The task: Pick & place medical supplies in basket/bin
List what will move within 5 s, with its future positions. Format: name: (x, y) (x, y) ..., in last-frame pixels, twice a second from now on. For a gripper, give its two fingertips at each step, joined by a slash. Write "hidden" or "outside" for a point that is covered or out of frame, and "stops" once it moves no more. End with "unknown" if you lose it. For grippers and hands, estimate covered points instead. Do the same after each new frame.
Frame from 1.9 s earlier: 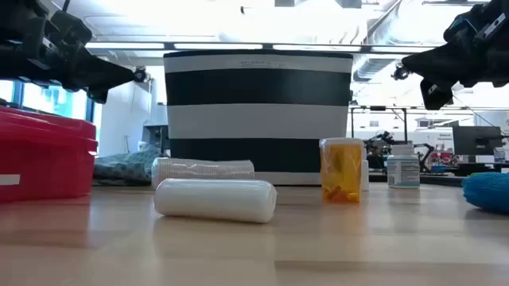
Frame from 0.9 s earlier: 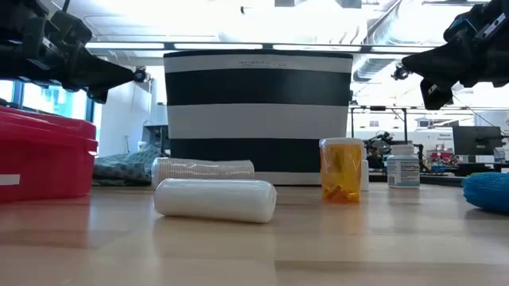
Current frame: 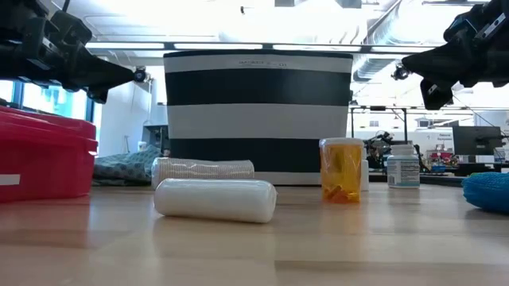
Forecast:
robot's left gripper: (134, 79)/(130, 75) (134, 79)/(130, 75) (134, 79)/(130, 74) (136, 41)/(132, 33) outside outside outside outside outside outside outside
robot's right gripper: (404, 62)/(404, 62) (404, 62)/(404, 62) (404, 62)/(404, 62) (404, 62)/(404, 62) (403, 61)/(403, 61) outside outside outside (392, 20)/(392, 20) (421, 54)/(425, 61) (423, 71)/(436, 87)

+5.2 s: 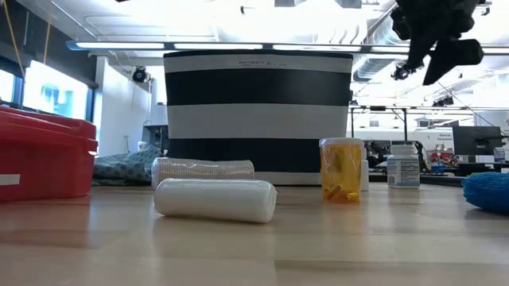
red first aid box: (41, 154) (41, 154) (41, 154) (41, 154) (41, 154) (41, 154) (44, 154) (51, 155) (64, 115) (97, 71) (150, 32)
robot's left gripper: outside (134, 7)/outside (82, 40)/(115, 21) (40, 79)/(91, 75) outside/(44, 106) outside/(39, 139) (1, 157)/(40, 163) (6, 157)/(26, 160) (45, 112)/(62, 112) (119, 41)/(131, 35) outside
robot's right gripper: (409, 69)/(423, 86) (415, 56)/(434, 78) (438, 54)/(442, 78) (446, 47)/(439, 72) (457, 41)/(451, 66) (451, 41)/(446, 64) stops

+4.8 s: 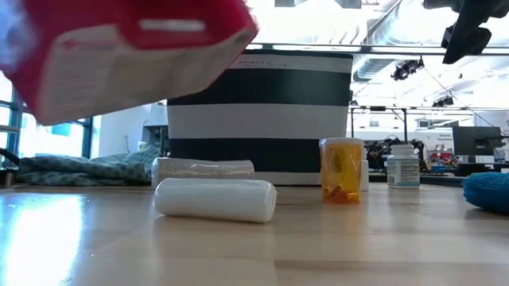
red first aid box: (123, 46) (189, 12) (205, 6) (237, 31) (256, 46) hidden hidden hidden hidden hidden hidden
black and white striped basket: (258, 117) (258, 117) (258, 117) (258, 117) (258, 116) (260, 116) (262, 115) (260, 114) (252, 114) (247, 116) (247, 116)
robot's left gripper: outside outside outside outside (240, 82)/(239, 82) (245, 94)/(245, 94) (249, 73)/(249, 71) (242, 108)/(242, 107) (234, 139)/(233, 138) (227, 154)/(226, 153) (239, 121)/(239, 119)
robot's right gripper: (452, 42)/(444, 64) (443, 46)/(440, 66) (427, 45)/(438, 66) (384, 44)/(401, 67) (374, 20)/(386, 49) outside/(395, 26) (381, 2)/(391, 31) (377, 6)/(389, 34) (375, 9)/(387, 36) stops

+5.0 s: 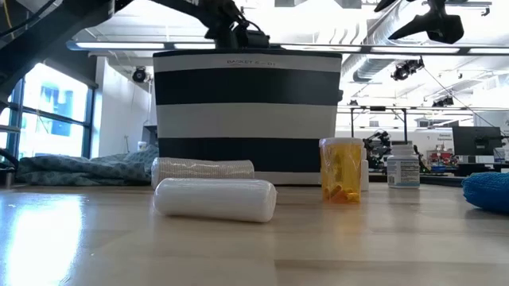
robot's left gripper: (239, 121)/(239, 119) (229, 143)/(231, 141) (220, 145)/(225, 139) (227, 138)/(236, 128) (264, 110)/(275, 105) (303, 116)/(306, 115) (298, 148)/(300, 149) (282, 148)/(282, 149) (284, 111)/(285, 112) (271, 71)/(273, 71) (239, 26)/(241, 24)
robot's right gripper: (376, 11)/(387, 38) (379, 5)/(390, 34) (378, 8)/(389, 36) (378, 10)/(390, 37) (377, 11)/(389, 38) (378, 9)/(392, 37) (379, 12)/(394, 39) (385, 20)/(400, 46) (383, 24)/(397, 49) (407, 79)/(429, 88) (399, 116)/(421, 119)

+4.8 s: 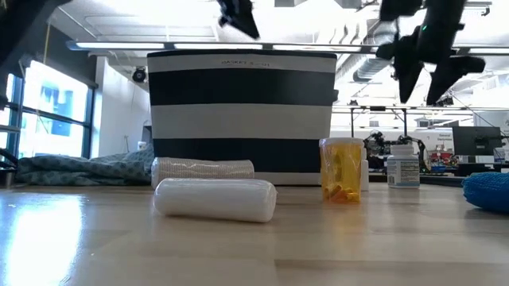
white pill bottle with teal label: (403, 167) (403, 167) (403, 167) (403, 167) (403, 167) (403, 167) (403, 167) (403, 167) (403, 167) (406, 165) (400, 129)
robot's left gripper: (256, 39)/(258, 37) (202, 32)/(204, 32) (178, 29)/(180, 28) (176, 25)/(178, 23) stops
robot's right gripper: (403, 104)/(426, 108) (395, 126)/(413, 128) (391, 140)/(411, 141) (391, 151)/(409, 151) (391, 151)/(409, 152) (388, 151)/(408, 152) (389, 150)/(410, 152) (389, 152)/(410, 153) (391, 158)/(412, 159) (396, 158)/(409, 158) (404, 127)/(418, 130)

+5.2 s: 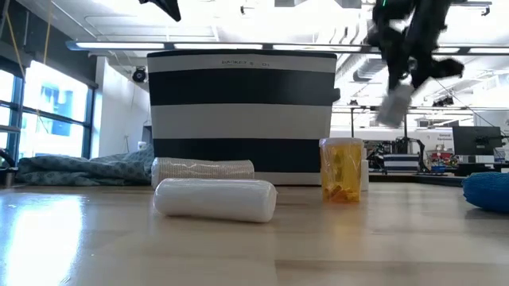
white pill bottle with teal label: (395, 106) (330, 34) hidden hidden hidden hidden hidden hidden hidden hidden hidden
robot's right gripper: (390, 93)/(403, 100) (330, 23)/(339, 31) (280, 69)/(288, 73) (284, 117)/(289, 118) (281, 119)/(284, 119) (289, 134)/(287, 133) (274, 136)/(273, 133) (273, 152)/(272, 149) (270, 151)/(269, 147) (273, 136)/(272, 130) (279, 86)/(283, 83)

